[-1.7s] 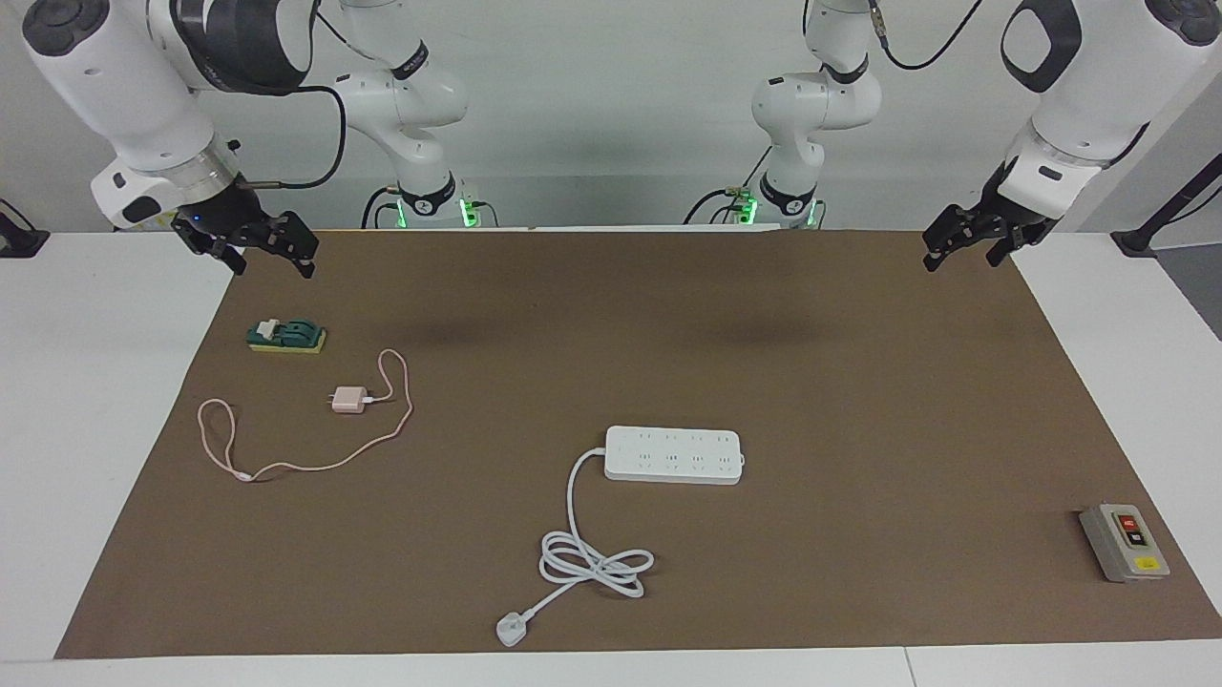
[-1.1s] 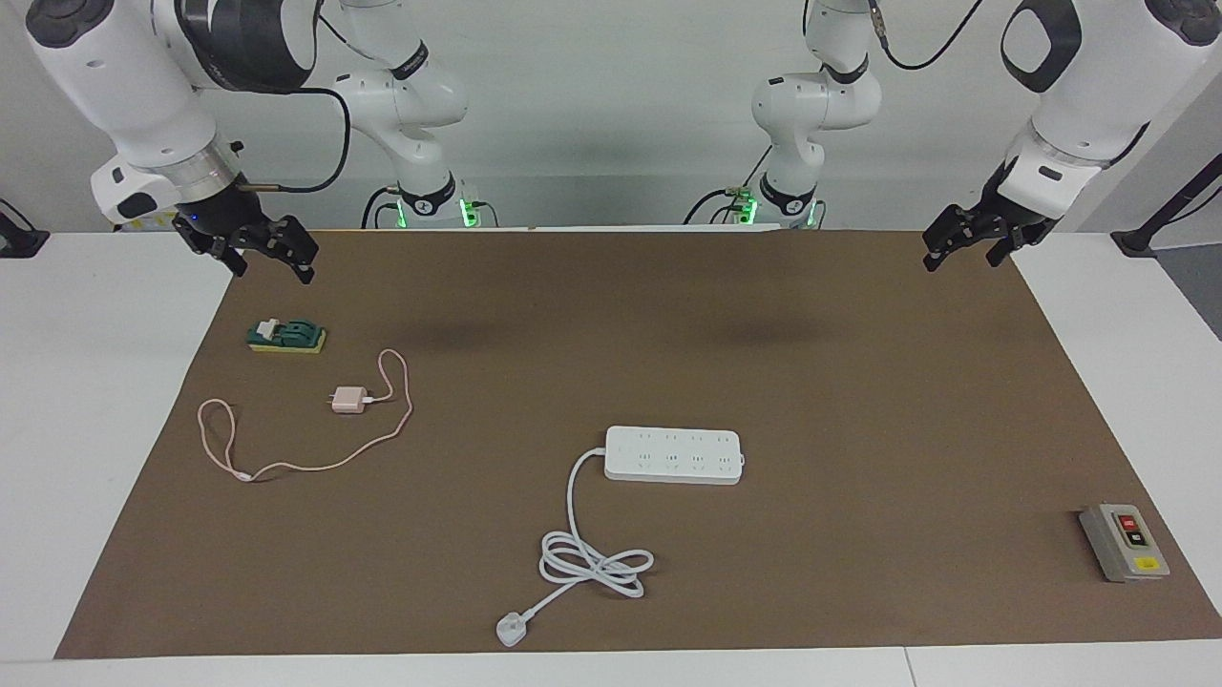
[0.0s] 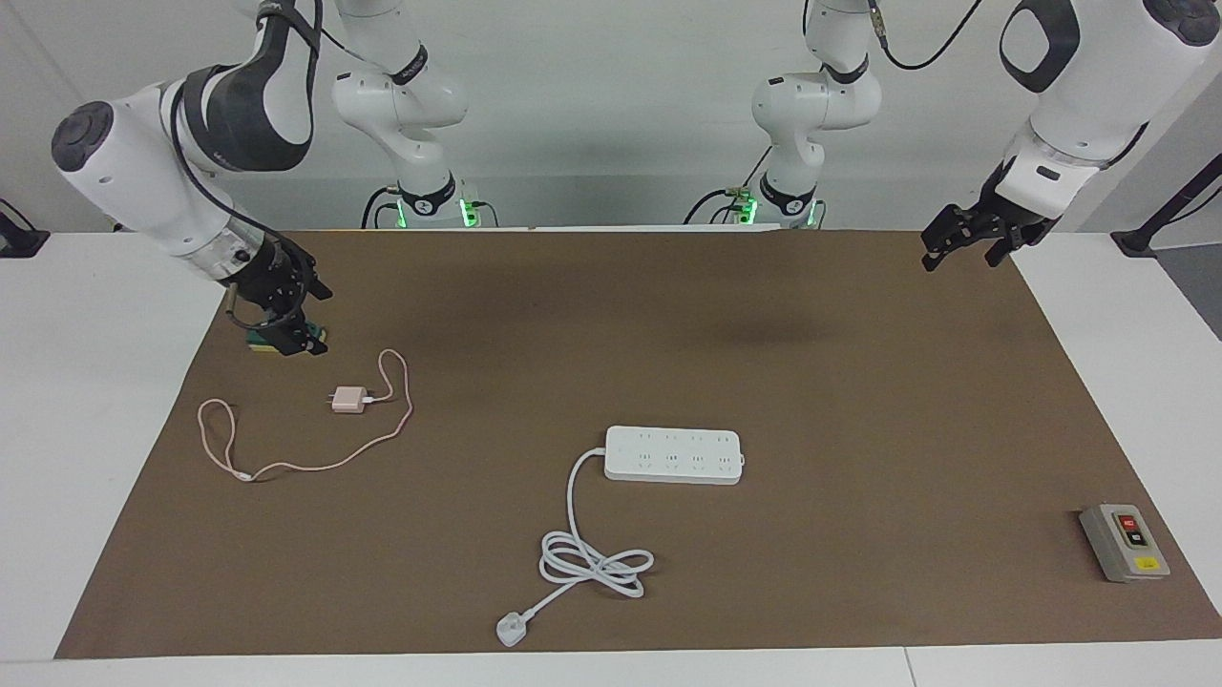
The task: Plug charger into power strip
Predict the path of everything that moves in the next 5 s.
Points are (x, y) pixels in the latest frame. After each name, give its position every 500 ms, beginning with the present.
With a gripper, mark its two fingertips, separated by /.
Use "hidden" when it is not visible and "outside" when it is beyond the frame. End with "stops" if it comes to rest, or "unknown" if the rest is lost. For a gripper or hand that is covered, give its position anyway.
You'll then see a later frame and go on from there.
pink charger with cable: (348, 399) (348, 399) (348, 399) (348, 399) (348, 399) (348, 399) (348, 399) (348, 399) (351, 399) (356, 399) (389, 387)
robot's left gripper: (931, 265)/(989, 261) (903, 259)/(955, 266) (841, 260)/(872, 282) (782, 301)/(786, 332) (735, 345)/(727, 374) (707, 327)/(698, 362) (677, 331)/(666, 367) (668, 345)/(661, 378) (656, 344)/(649, 375) (655, 344)/(648, 374) (645, 339)/(639, 369)
robot's right gripper: (326, 299)/(322, 349) (329, 330)/(323, 378) (341, 335)/(336, 378) (345, 354)/(337, 397) (349, 361)/(341, 404) (340, 372)/(329, 415) (346, 374)/(337, 416) (349, 372)/(341, 414) (350, 373)/(344, 411) (354, 385)/(349, 407) (376, 388)/(371, 413)

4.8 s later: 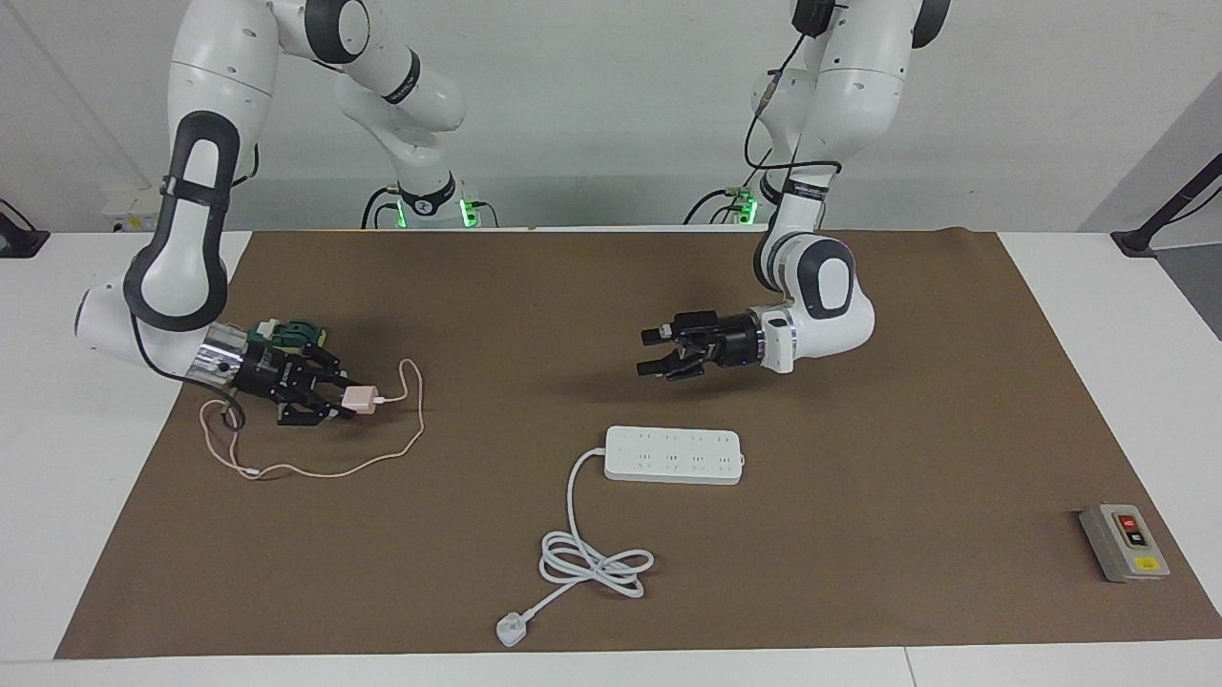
pink charger with cable: (359, 399) (453, 362) (525, 342) (583, 345) (606, 348) (622, 343) (626, 342) (628, 341) (631, 336) stops
robot's left gripper: (647, 340)/(641, 370) (646, 339)/(640, 369) (648, 340)/(642, 371) (648, 339)/(642, 370) (635, 332)/(630, 365) (628, 331)/(625, 363) (628, 329)/(624, 362) (630, 321)/(626, 357) (624, 331)/(622, 354) (620, 334)/(619, 348) (630, 331)/(627, 356)
robot's right gripper: (359, 390)/(354, 414) (450, 353)/(447, 379) (520, 330)/(520, 356) (577, 336)/(577, 360) (600, 338)/(597, 363) (621, 332)/(619, 356) (620, 333)/(619, 357) (620, 333)/(619, 357) (626, 322)/(628, 345) stops

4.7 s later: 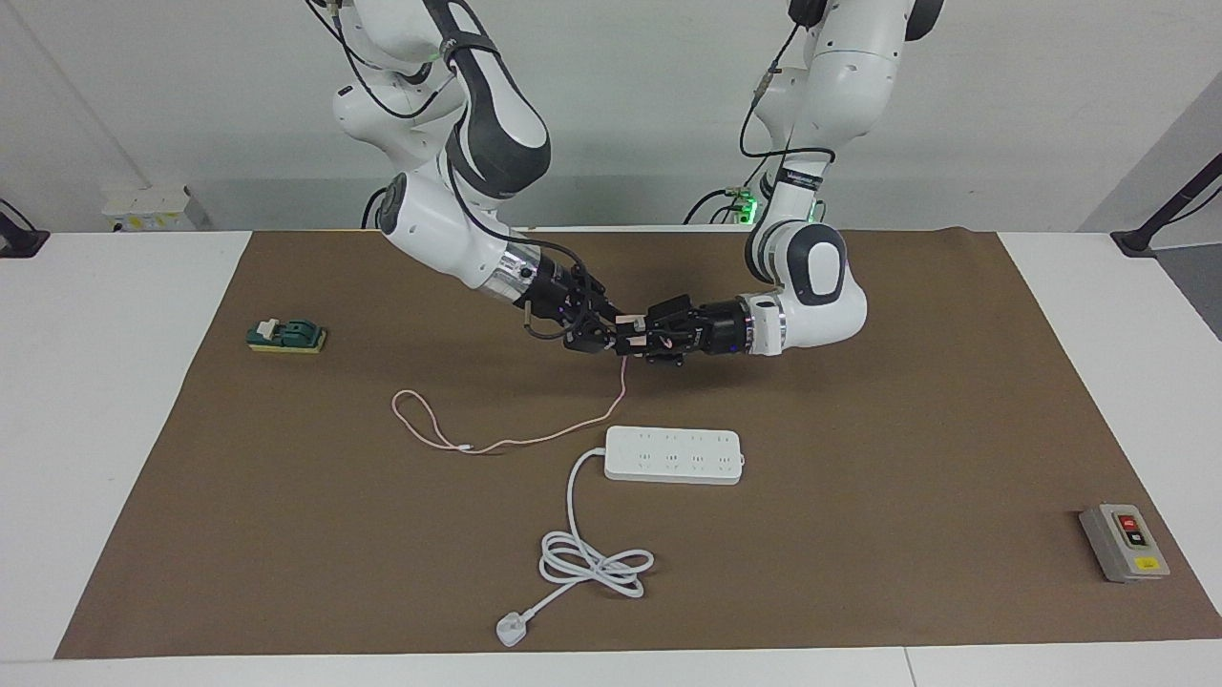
pink charger with cable: (630, 332) (632, 330) (627, 330) (623, 330) (622, 329) (622, 328) (623, 328) (624, 328) (638, 337) (671, 354) (742, 364)
robot's left gripper: (621, 333)/(620, 348) (635, 326)/(631, 359) (635, 318)/(631, 352) (635, 315)/(631, 348) (629, 331)/(628, 343) (629, 331)/(628, 343) (629, 331)/(628, 343) (630, 329)/(629, 342) (639, 333)/(638, 346) (680, 363)/(680, 373) (756, 371)/(762, 378)
robot's right gripper: (622, 321)/(624, 344) (623, 320)/(626, 342) (619, 321)/(622, 344) (614, 322)/(616, 345) (613, 320)/(616, 342) (613, 320)/(616, 342) (613, 320)/(616, 342) (605, 308)/(610, 351) (571, 318)/(582, 358) (543, 306)/(559, 342) (499, 318)/(520, 352)

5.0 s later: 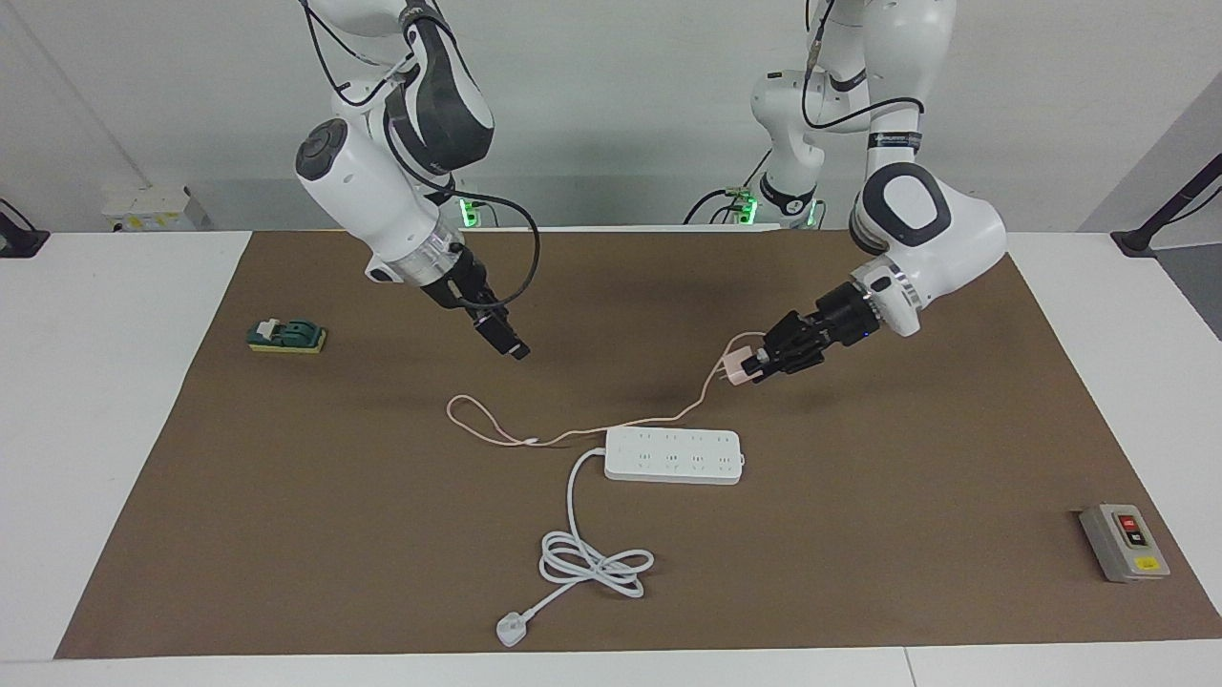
pink charger with cable: (739, 365) (814, 359) (838, 357) (844, 363) (846, 370) (855, 370) (821, 373) (791, 390) (763, 410) (746, 417) (734, 422)
robot's left gripper: (750, 371)/(755, 377) (822, 367)/(834, 368) (840, 365)/(855, 364) (850, 369)/(865, 367) (856, 381)/(867, 373) (868, 382)/(875, 371) (847, 385)/(846, 369) (807, 398)/(803, 381) (779, 425)/(775, 406) (757, 427)/(753, 409) (748, 429)/(744, 412)
robot's right gripper: (503, 317)/(523, 352) (449, 305)/(486, 329) (395, 292)/(441, 308) (338, 262)/(395, 274) (303, 260)/(363, 269) (248, 258)/(305, 273) (219, 264)/(284, 266) stops

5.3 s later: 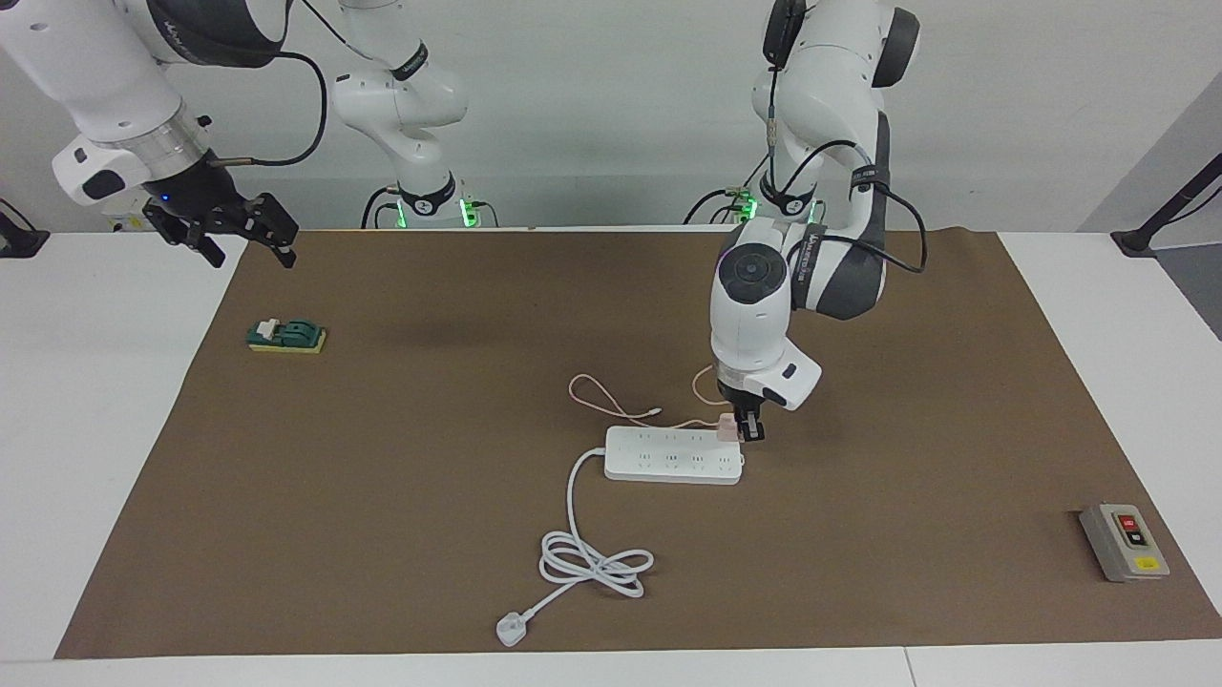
robot's left gripper: (745, 435)/(741, 418) (744, 436)/(740, 420) (743, 435)/(739, 419) (741, 438)/(737, 422) (738, 437)/(735, 421) (737, 439)/(734, 423) (737, 440)/(733, 424) (736, 440)/(733, 424) (743, 437)/(734, 393) (792, 396)/(785, 348) (885, 335)/(901, 293)

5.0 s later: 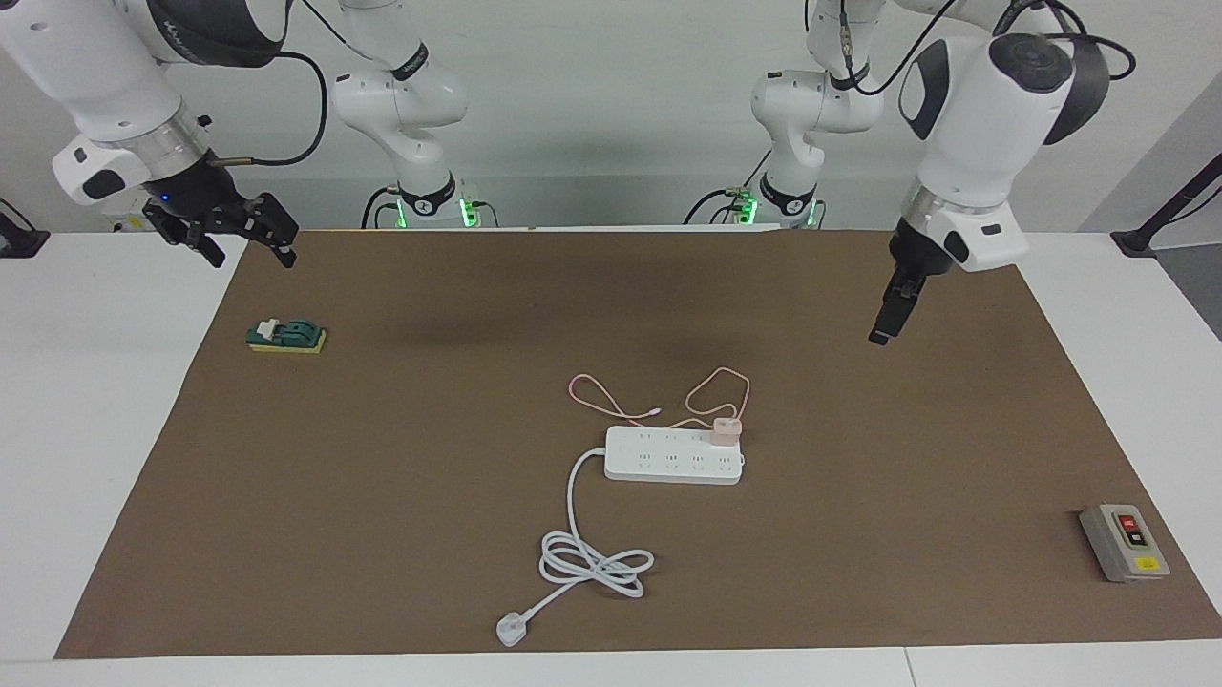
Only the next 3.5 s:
robot's left gripper: (880, 338)/(895, 296) (957, 296)/(996, 268) (968, 284)/(1029, 277) (984, 280)/(1045, 273) (987, 274)/(1047, 266) (981, 275)/(1042, 268) (968, 277)/(1029, 271) (961, 274)/(1021, 268)

